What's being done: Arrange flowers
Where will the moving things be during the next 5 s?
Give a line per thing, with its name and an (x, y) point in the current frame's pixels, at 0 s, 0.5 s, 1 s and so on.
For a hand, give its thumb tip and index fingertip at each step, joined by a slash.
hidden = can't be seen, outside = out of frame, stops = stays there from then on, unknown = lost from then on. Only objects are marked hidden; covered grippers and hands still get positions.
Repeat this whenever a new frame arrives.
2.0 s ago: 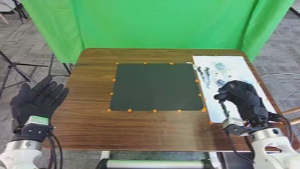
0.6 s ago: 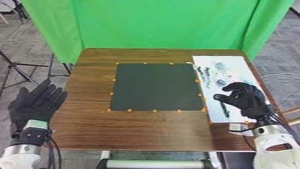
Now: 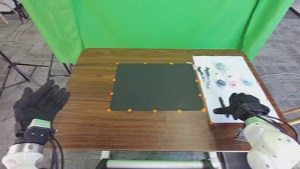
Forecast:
single leafy green stem: (224, 108) (224, 108) (222, 107) (217, 103) (201, 92) (164, 82) (141, 83) (132, 94) (129, 99) (127, 100) (127, 101)
left hand: (28, 88)/(52, 81) (30, 90)/(55, 83) (31, 92)/(56, 85) (32, 95)/(56, 87) (31, 96)/(55, 89) (31, 94)/(54, 87) (38, 88)/(61, 82) (39, 88)/(62, 83) (42, 89)/(64, 85) (45, 90)/(67, 86) (39, 92)/(62, 88)
right hand: (214, 111)/(231, 100) (216, 114)/(227, 105) (218, 114)/(222, 107) (213, 110)/(217, 103) (198, 97)/(203, 92) (162, 86)/(166, 80) (139, 88)/(142, 82) (132, 99)/(134, 92) (130, 103)/(130, 95) (130, 104)/(131, 95) (139, 100)/(140, 90)

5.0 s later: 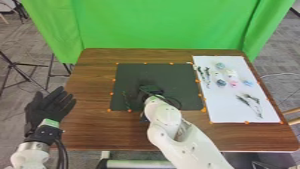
branched green sprig: (250, 104) hidden hidden hidden (251, 99) (231, 93) (198, 94) (165, 96) (152, 97) stops
left hand: (39, 92)/(62, 88) (32, 95)/(56, 89) (30, 96)/(54, 89) (29, 96)/(53, 89) (29, 96)/(53, 89) (32, 97)/(55, 90) (36, 96)/(58, 90) (40, 95)/(62, 90) (42, 95)/(63, 91) (42, 97)/(63, 93) (42, 98)/(63, 94)
right hand: (139, 100)/(140, 90) (214, 82)/(228, 74) (237, 88)/(250, 81) (248, 100)/(255, 93) (252, 102)/(257, 97) (235, 96)/(240, 91) (203, 97)/(206, 91) (172, 99)/(173, 91) (160, 100)/(161, 92) (161, 101)/(162, 93) (159, 103)/(159, 95)

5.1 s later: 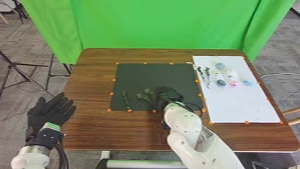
forked dark green stem: (205, 76) (205, 76) (205, 76) (205, 76) (205, 76) (206, 76) (207, 74) (203, 72) (194, 81) (185, 95) (181, 96)
dark blue flower: (221, 83) (221, 83) hidden hidden hidden hidden hidden hidden hidden (224, 89) (224, 89)
left hand: (42, 98)/(63, 94) (41, 99)/(63, 95) (40, 100)/(62, 96) (40, 100)/(62, 96) (40, 100)/(62, 96) (42, 100)/(64, 96) (43, 101)/(65, 96) (42, 101)/(64, 96) (41, 99)/(63, 94) (43, 96)/(64, 91) (44, 94)/(66, 89)
right hand: (158, 104)/(158, 95) (157, 106)/(156, 95) (166, 101)/(166, 91) (181, 94)/(183, 83) (196, 86)/(199, 75) (203, 82)/(206, 72) (203, 81)/(206, 73) (200, 83)/(204, 74) (192, 92)/(194, 82) (189, 102)/(191, 93) (186, 104)/(187, 94)

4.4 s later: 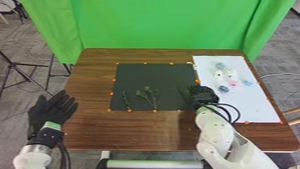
forked dark green stem: (186, 95) (182, 96) (178, 97) stops
dark blue flower: (224, 89) (224, 89) (224, 89) hidden (223, 89) (221, 90) (211, 87) (174, 90) (137, 93) (122, 97) (122, 98)
left hand: (42, 96)/(64, 91) (44, 94)/(66, 89) (46, 92)/(68, 87) (48, 91)/(70, 86) (50, 91)/(72, 86) (52, 92)/(74, 87) (50, 92)/(73, 86) (51, 89)/(74, 84) (52, 87)/(75, 82) (54, 86)/(76, 81) (56, 86)/(77, 81)
right hand: (190, 102)/(191, 93) (187, 104)/(188, 94) (183, 105)/(184, 95) (199, 100)/(203, 90) (219, 96)/(226, 87) (221, 94)/(224, 87) (211, 91)/(214, 83) (174, 93)/(175, 85) (138, 95)/(136, 87) (123, 98)/(119, 89) (123, 99)/(120, 90)

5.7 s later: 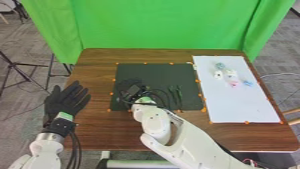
pink flower: (233, 84) (233, 84) (233, 84) (233, 84) (233, 84) hidden (215, 75) (163, 64) (130, 75) hidden hidden
left hand: (57, 86)/(78, 82) (53, 89)/(75, 84) (50, 92)/(72, 86) (49, 93)/(71, 88) (49, 93)/(71, 88) (50, 92)/(72, 86) (51, 91)/(73, 85) (57, 87)/(78, 81) (65, 78)/(85, 72) (67, 76)/(86, 70) (67, 75)/(87, 70)
right hand: (122, 100)/(118, 90) (163, 82)/(168, 71) (208, 79)/(217, 69) (238, 82)/(244, 74) (239, 86)/(240, 80) (232, 87)/(232, 81) (214, 78)/(216, 72) (163, 67)/(163, 59) (130, 77)/(126, 69) (126, 81)/(122, 73) (127, 84)/(123, 75)

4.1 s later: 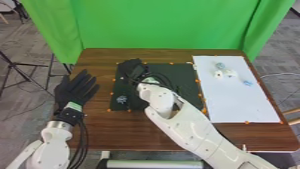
pink flower: (125, 78) hidden hidden hidden (128, 87) stops
left hand: (66, 76)/(86, 70) (67, 76)/(86, 70) (68, 75)/(87, 70) (68, 75)/(88, 70) (60, 72)/(80, 66) (48, 69)/(68, 62) (42, 68)/(64, 61) (45, 67)/(66, 61) (46, 67)/(69, 60) (52, 69)/(74, 63) (60, 70)/(80, 65)
right hand: (125, 79)/(121, 71) (126, 82)/(122, 74) (127, 85)/(123, 76) (128, 87)/(124, 78) (161, 72)/(165, 59) (213, 75)/(220, 64) (237, 82)/(241, 75) (241, 86)/(243, 80) (240, 85)/(242, 80) (201, 76)/(202, 68) (158, 73)/(157, 64)

